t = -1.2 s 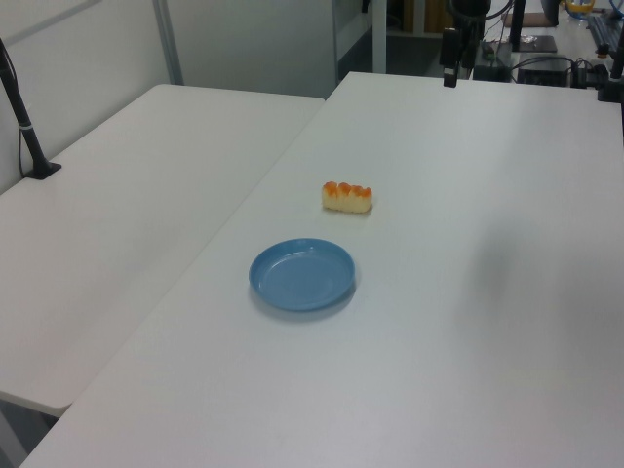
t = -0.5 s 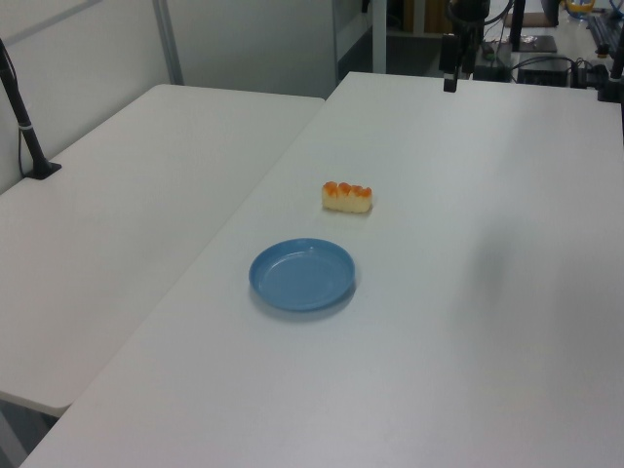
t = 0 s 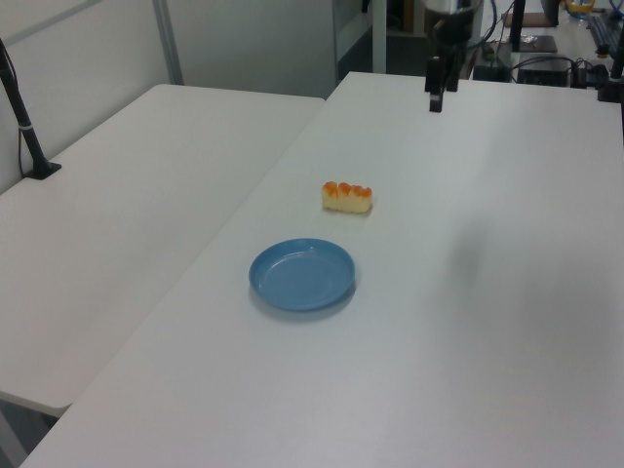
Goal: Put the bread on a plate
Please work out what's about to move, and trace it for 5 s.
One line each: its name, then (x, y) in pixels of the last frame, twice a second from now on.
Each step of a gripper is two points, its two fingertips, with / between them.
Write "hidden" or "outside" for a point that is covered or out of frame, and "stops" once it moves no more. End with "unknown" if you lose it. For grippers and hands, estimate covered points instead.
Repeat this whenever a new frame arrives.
bread roll with orange top: (347, 197) (347, 197) (347, 197) (347, 196) (339, 195) (316, 204) (303, 239) (305, 273) stops
gripper: (451, 92)/(436, 112) (394, 135)/(379, 155) (367, 171)/(352, 192) (358, 188)/(346, 207) (350, 191)/(344, 199) (322, 203)/(314, 212) (310, 236)/(300, 249) (312, 253)/(291, 277) (319, 208)/(294, 229) (408, 107)/(387, 128) (444, 86)/(429, 108)

